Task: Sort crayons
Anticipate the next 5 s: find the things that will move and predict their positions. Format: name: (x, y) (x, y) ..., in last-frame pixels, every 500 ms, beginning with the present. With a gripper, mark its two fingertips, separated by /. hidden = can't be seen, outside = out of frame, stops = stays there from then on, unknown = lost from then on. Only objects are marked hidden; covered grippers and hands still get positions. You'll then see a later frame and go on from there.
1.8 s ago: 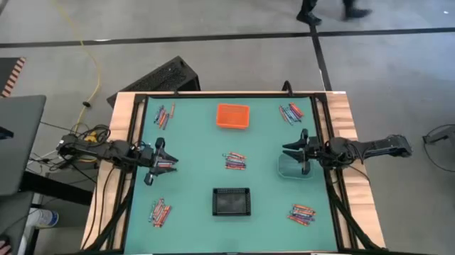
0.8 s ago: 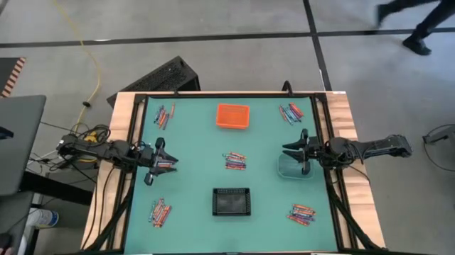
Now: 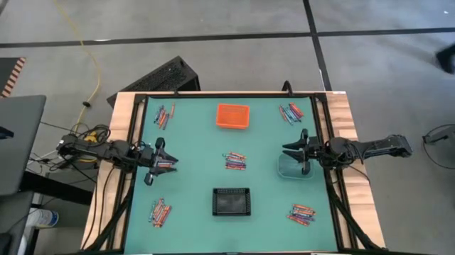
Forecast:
robot's left gripper: (178, 161)/(176, 169) (178, 161)/(176, 169) (178, 161)/(176, 169) (178, 162)/(176, 169) (178, 155)/(177, 161) (181, 141)/(181, 148) (189, 135)/(192, 142) (192, 129)/(194, 136) stops
robot's right gripper: (283, 151)/(283, 146) (283, 151)/(283, 146) (283, 151)/(283, 146) (283, 151)/(283, 146) (283, 146)/(284, 141) (283, 133)/(285, 128) (280, 118)/(284, 115) (282, 113)/(286, 111) (285, 120)/(291, 117) (287, 125)/(292, 121) (293, 124)/(294, 124)

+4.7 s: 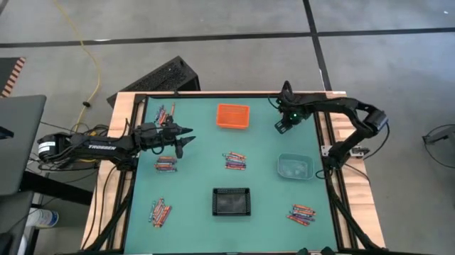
robot's left gripper: (193, 130)/(196, 136) (193, 131)/(196, 137) (193, 131)/(195, 137) (193, 133)/(195, 139) (193, 133)/(195, 139) (192, 134)/(195, 139) (192, 135)/(194, 141) (191, 139)/(193, 145) (175, 153)/(177, 158) (173, 153)/(174, 159) (171, 154)/(171, 161)
robot's right gripper: (288, 126)/(292, 122) (293, 123)/(293, 123) (292, 122)/(292, 122) (294, 145)/(294, 145) (302, 167)/(302, 166) (304, 170)/(305, 167) (304, 170)/(305, 167) (287, 165)/(287, 161) (257, 156)/(257, 152) (241, 158)/(241, 154) (236, 154)/(236, 151)

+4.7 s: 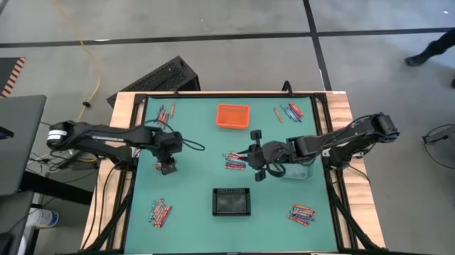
orange crayon: hidden hidden (168, 158) (168, 158) (168, 157) hidden hidden hidden hidden hidden (234, 124)
robot's left gripper: (172, 155)/(173, 162) (169, 150)/(169, 157) (169, 151)/(169, 158) (168, 153)/(168, 160) (169, 157)/(169, 157) (188, 145)/(188, 146) (226, 113)/(226, 114) (231, 113)/(231, 113) (234, 113)/(234, 114) (235, 112)/(235, 114) (229, 108)/(230, 115)
robot's right gripper: (238, 157)/(238, 153) (237, 155)/(236, 152) (240, 157)/(240, 153) (239, 156)/(239, 152) (239, 156)/(239, 152) (239, 156)/(239, 152) (239, 156)/(239, 152) (244, 151)/(245, 147) (257, 145)/(258, 142) (261, 133)/(262, 130) (260, 132)/(261, 129)

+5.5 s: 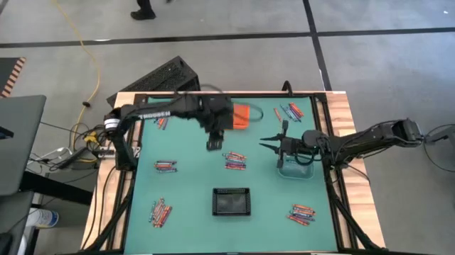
robot's left gripper: (224, 133)/(223, 140) (186, 177)/(189, 184) (157, 199)/(162, 204) (148, 199)/(154, 203) (152, 202)/(158, 206) (150, 202)/(156, 207) (152, 201)/(156, 204) (150, 202)/(155, 205) (152, 204)/(155, 207) (155, 203)/(157, 204) (169, 194)/(170, 195)
robot's right gripper: (259, 143)/(260, 139) (260, 152)/(260, 149) stops

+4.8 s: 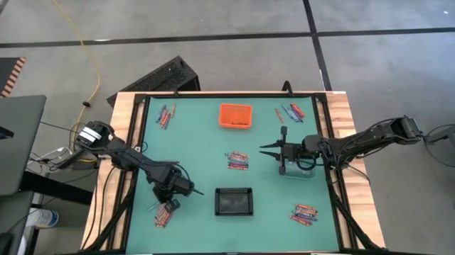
teal crayon: (154, 205) hidden hidden hidden (291, 165) (291, 166) (291, 166) (291, 166) (291, 166) hidden hidden
orange crayon: (164, 216) (171, 220) stops
purple crayon: (168, 217) (177, 221) (179, 222) stops
robot's left gripper: (163, 200)/(164, 200) (183, 173)/(183, 174) (253, 165)/(253, 166) (279, 161)/(278, 162) (291, 164)/(290, 165) (288, 160)/(286, 167) (245, 139)/(244, 147) (200, 150)/(201, 158) (179, 186)/(181, 192) (189, 213)/(193, 218) (174, 217)/(179, 223)
robot's right gripper: (260, 151)/(260, 147) (260, 151)/(260, 147) (265, 143)/(266, 140) (286, 132)/(288, 130) (287, 132)/(289, 130) (287, 132)/(289, 130) (281, 140)/(282, 138) (278, 146)/(279, 143) (274, 149)/(275, 146) (272, 147)/(273, 145) (270, 151)/(271, 149)

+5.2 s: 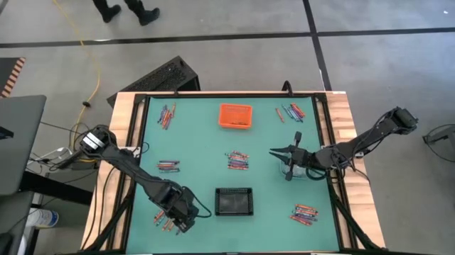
orange crayon: (174, 220) (174, 220) (174, 220) (174, 220) (175, 220) hidden hidden hidden hidden (235, 115) (236, 116)
robot's left gripper: (176, 215)/(181, 221) (174, 213)/(180, 218) (175, 213)/(181, 219) (175, 217)/(180, 222) (177, 216)/(180, 219) (178, 217)/(178, 218) (184, 205)/(184, 205) (211, 151)/(211, 151) (235, 104)/(235, 105) (236, 105)/(236, 106) (227, 103)/(228, 110)

